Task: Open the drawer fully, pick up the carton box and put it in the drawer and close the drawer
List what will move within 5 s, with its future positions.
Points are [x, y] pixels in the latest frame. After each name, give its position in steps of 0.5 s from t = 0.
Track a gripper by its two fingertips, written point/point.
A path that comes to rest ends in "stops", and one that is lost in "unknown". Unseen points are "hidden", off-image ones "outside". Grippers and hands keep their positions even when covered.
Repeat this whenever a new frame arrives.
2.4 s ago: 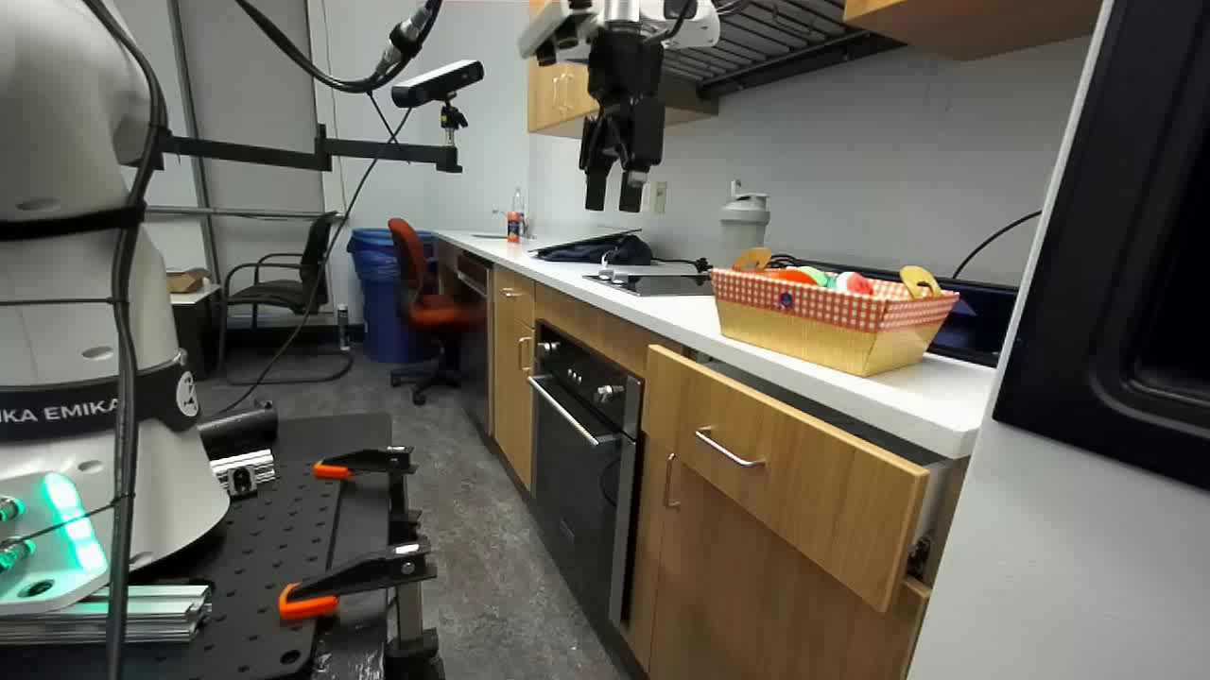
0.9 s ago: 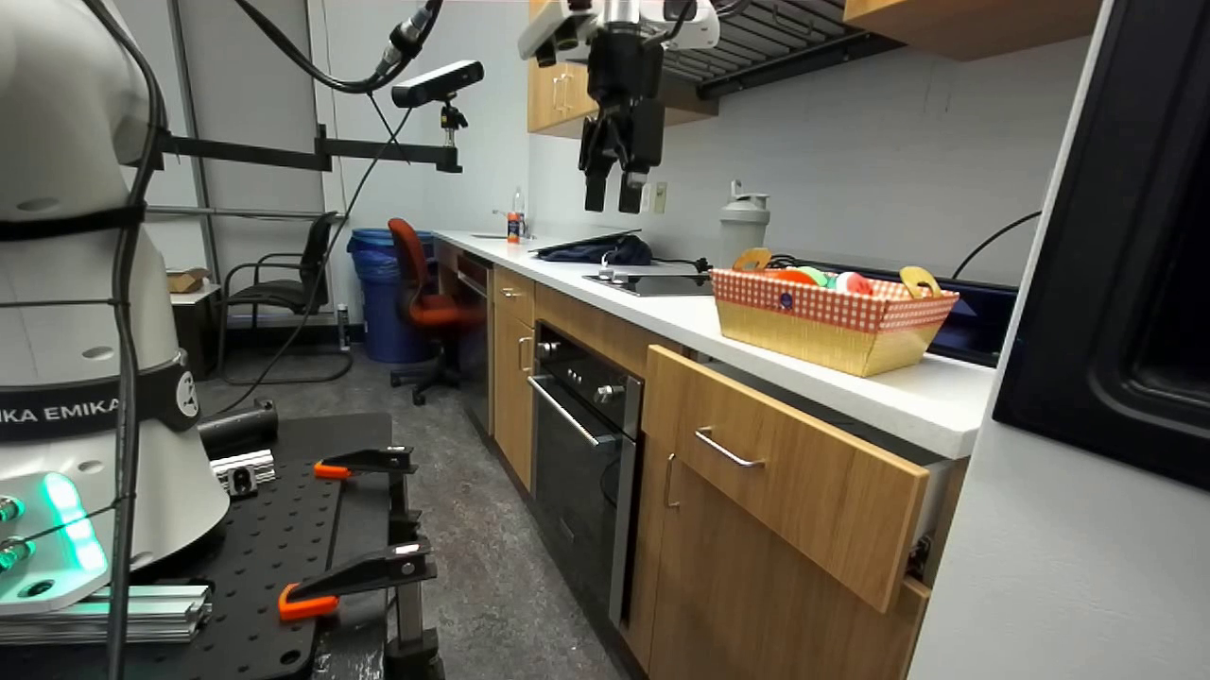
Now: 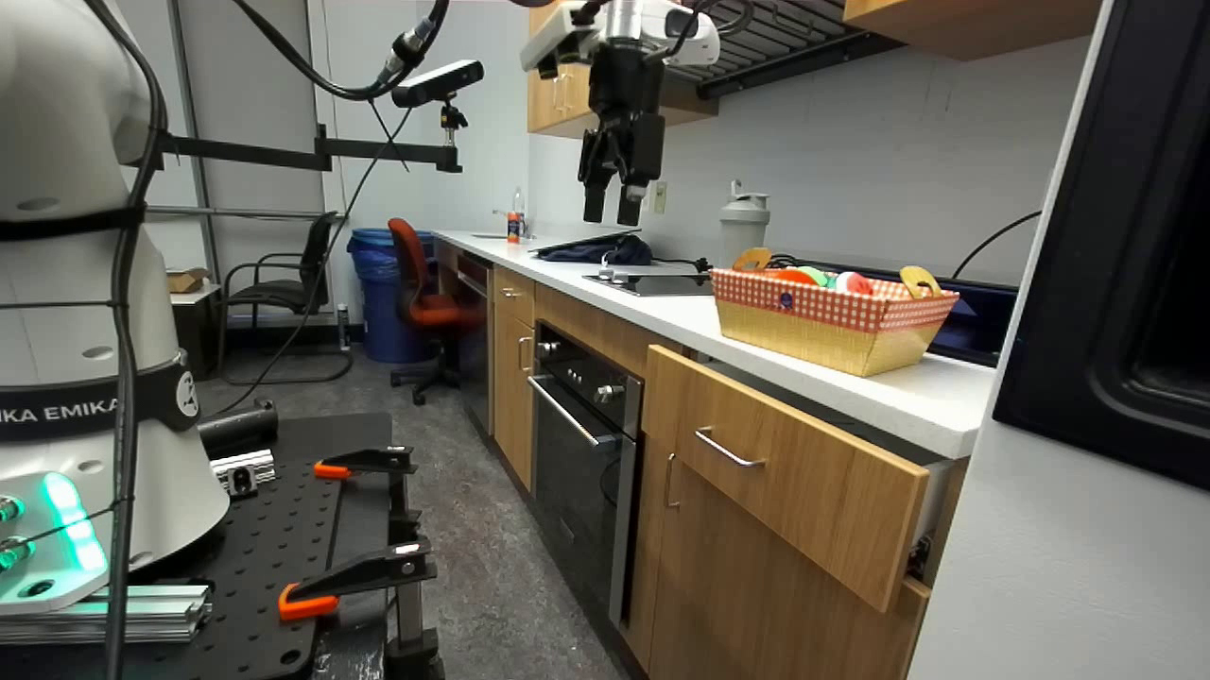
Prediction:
gripper: [628, 225]/[596, 223] [630, 257]/[597, 251] [630, 295]/[602, 286] [643, 323]/[634, 319] [693, 336]/[693, 336] [723, 355]/[722, 355] [734, 374]/[734, 374] [747, 381]/[747, 381] [747, 391]/[747, 391] [741, 396]/[741, 396] [725, 402]/[725, 401]

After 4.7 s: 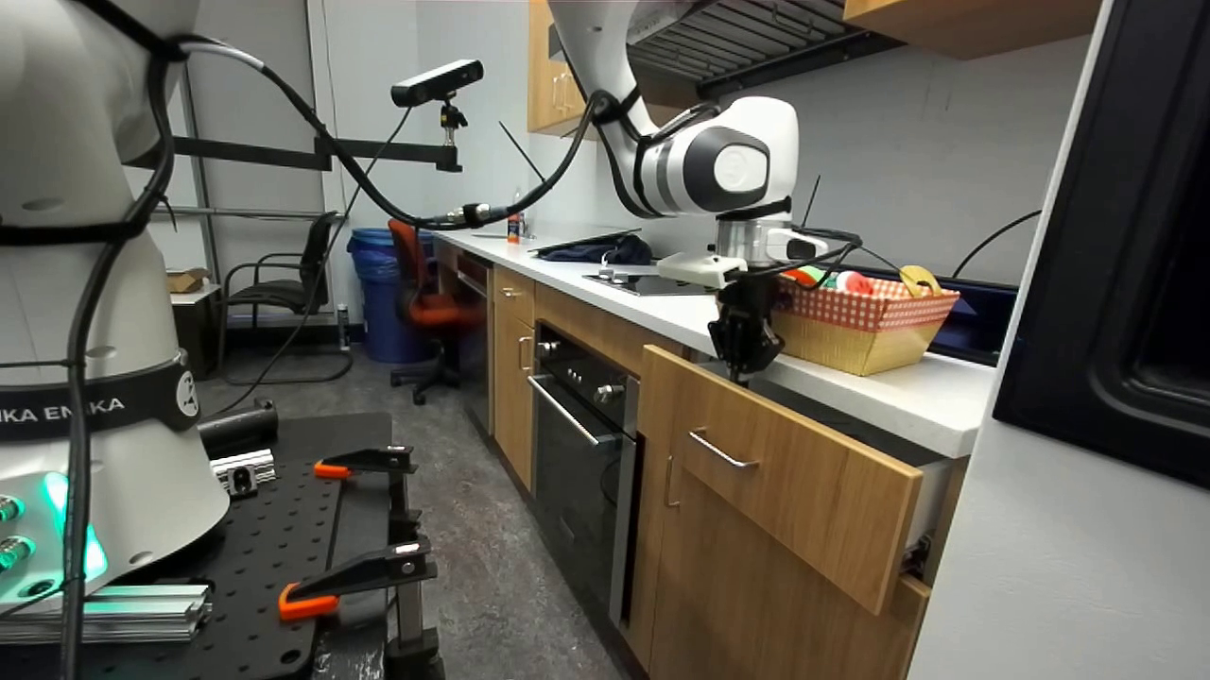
wooden drawer: [783, 470] [774, 474] [761, 479] [747, 485] [737, 489] [728, 493] [721, 496] stops
gripper: [738, 397]/[738, 396] [718, 405]/[717, 405] [695, 410]/[694, 410] [662, 417]/[662, 417] [637, 420]/[637, 420] [618, 422]/[618, 421] [601, 424]/[601, 423] [587, 424]/[587, 424] [594, 406]/[594, 406] [655, 356]/[640, 347] [714, 290]/[680, 283]

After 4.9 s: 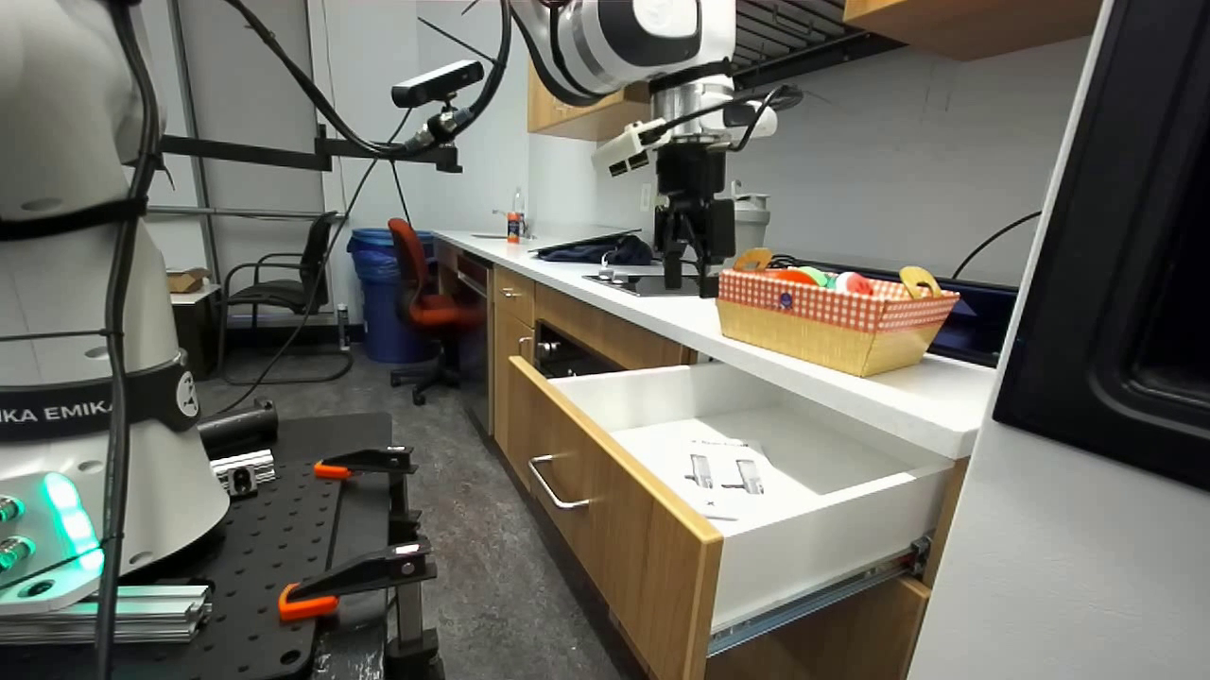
carton box with red checkered rim: [832, 317] [832, 317] [832, 317] [832, 317] [832, 317] [811, 314] [805, 308] [802, 312] [783, 315] [757, 319] [730, 323]
gripper: [708, 298]/[675, 290] [734, 267]/[705, 259] [759, 274]/[743, 260] [768, 292]/[760, 275] [763, 315]/[757, 301] [768, 312]/[766, 308] [770, 308]/[770, 306] [765, 311]/[764, 310] [742, 315]/[741, 314] [711, 323]/[712, 321] [686, 326]/[687, 323]

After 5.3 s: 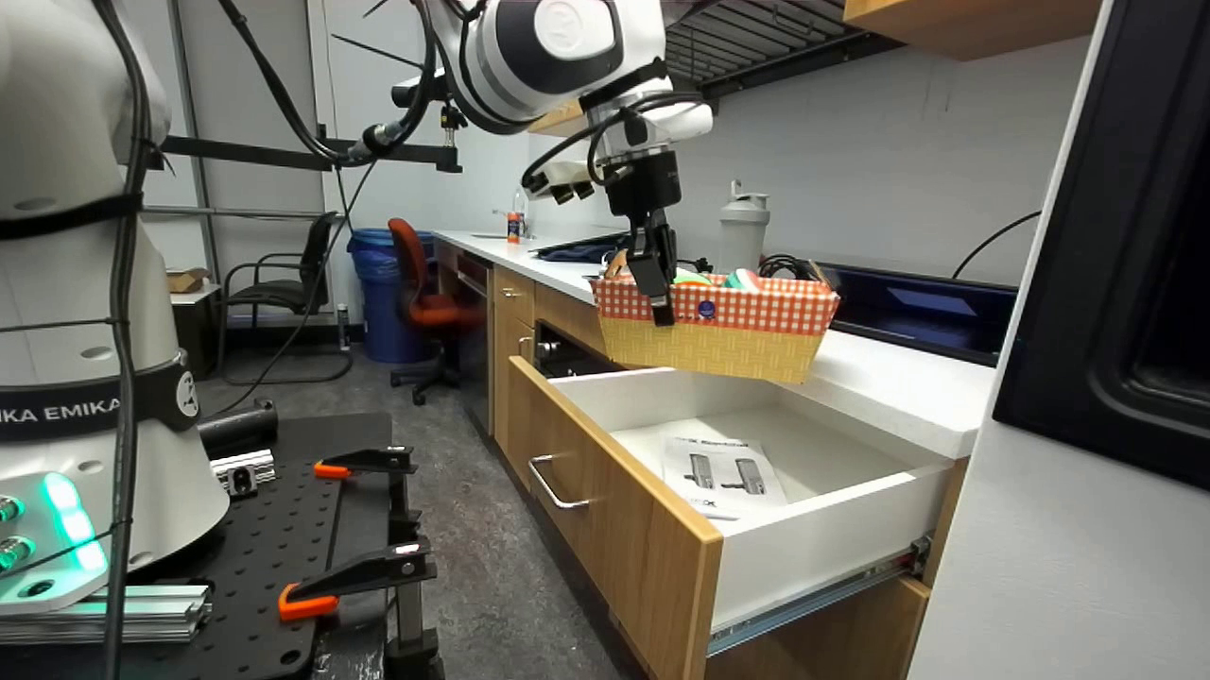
carton box with red checkered rim: [713, 325] [688, 334] [664, 344] [665, 356] [669, 368] [675, 387] [682, 393] [689, 393] [702, 394] [700, 406] [686, 426]
gripper: [666, 324]/[667, 322] [643, 327]/[644, 325] [617, 342]/[619, 340] [610, 354]/[612, 352] [621, 365]/[623, 363] [621, 389]/[624, 387] [620, 393]/[623, 391] [618, 386]/[621, 384] [627, 385]/[631, 382] [621, 388]/[625, 386] [607, 383]/[632, 371]

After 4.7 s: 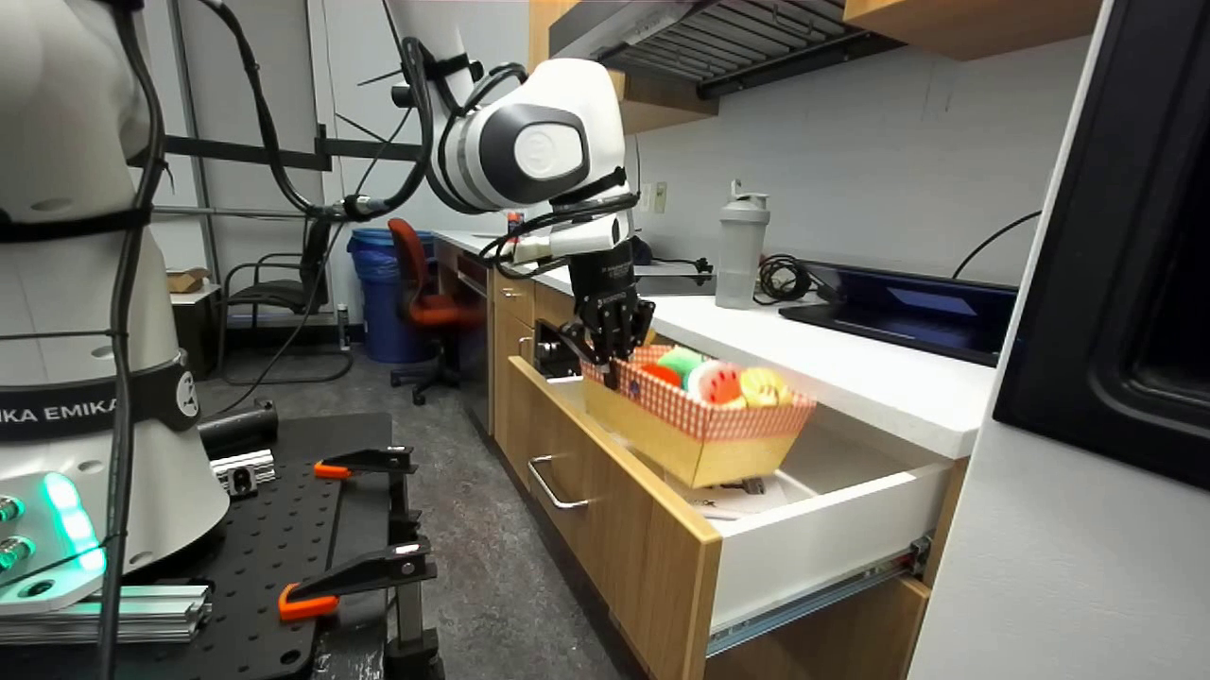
carton box with red checkered rim: [694, 416] [680, 434] stops
gripper: [614, 386]/[622, 381] [601, 382]/[639, 364] [597, 374]/[648, 349] [609, 346]/[654, 318] [604, 331]/[633, 305] [600, 308]/[608, 288] [558, 291]/[562, 279] [512, 291]/[518, 282] [495, 299]/[498, 296] [486, 297]/[486, 297] [482, 296]/[484, 294]

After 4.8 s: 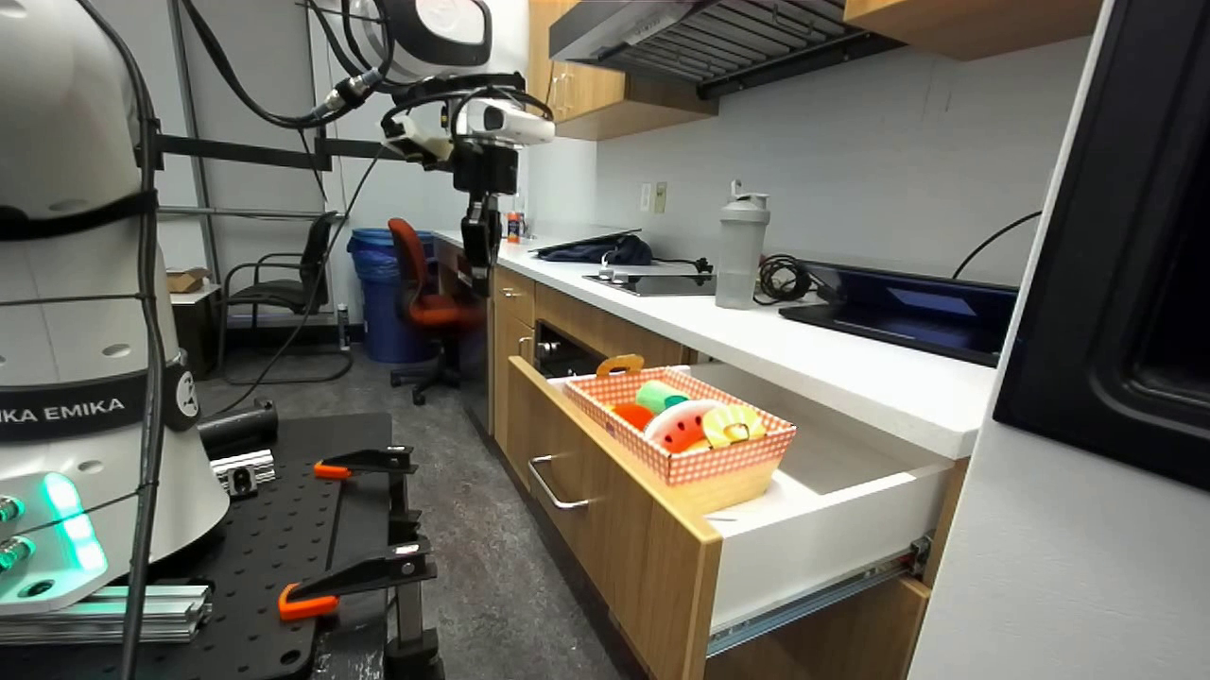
wooden drawer: [715, 499] [715, 499] [715, 499] [715, 499] [715, 499] [715, 498] [727, 493] [738, 488] [749, 484] [759, 480] [766, 477]
carton box with red checkered rim: [677, 438] [677, 438] [677, 438] [677, 438] [677, 438] [678, 438] [700, 433] [721, 429] [739, 425] [759, 421] [772, 420]
gripper: [483, 296]/[483, 296] [481, 295]/[485, 293] [487, 299]/[490, 297] [494, 329]/[494, 329] [496, 370]/[496, 370] [518, 394]/[518, 394] [548, 409]/[548, 409] [581, 410]/[581, 410] [605, 409]/[605, 409] [628, 397]/[628, 397] [643, 377]/[643, 377]

